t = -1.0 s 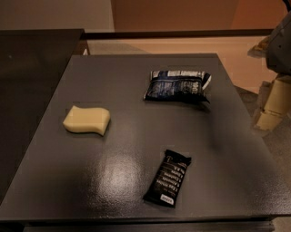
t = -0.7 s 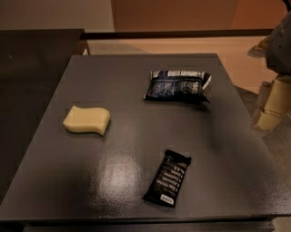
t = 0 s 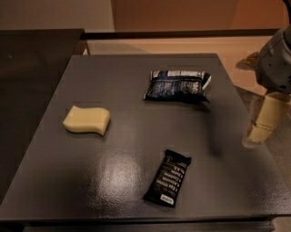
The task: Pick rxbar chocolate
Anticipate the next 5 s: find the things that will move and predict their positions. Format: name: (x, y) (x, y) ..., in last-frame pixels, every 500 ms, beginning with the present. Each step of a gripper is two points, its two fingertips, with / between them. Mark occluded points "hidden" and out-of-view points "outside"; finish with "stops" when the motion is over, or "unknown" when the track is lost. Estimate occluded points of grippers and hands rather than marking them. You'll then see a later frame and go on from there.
black RXBAR chocolate bar: (168, 179) (168, 179) (168, 179) (168, 179) (168, 179) (168, 180) (164, 184) (169, 180) (172, 175) (169, 159) (166, 143)
robot gripper: (237, 66)/(249, 145) (217, 84)/(233, 162) (199, 101)/(220, 178) (181, 119)/(209, 195) (170, 131)/(200, 209) (166, 146)/(182, 196) (165, 160)/(173, 183) (168, 163)/(172, 173) (170, 159)/(173, 165) (168, 141)/(171, 147) (165, 123)/(168, 129)

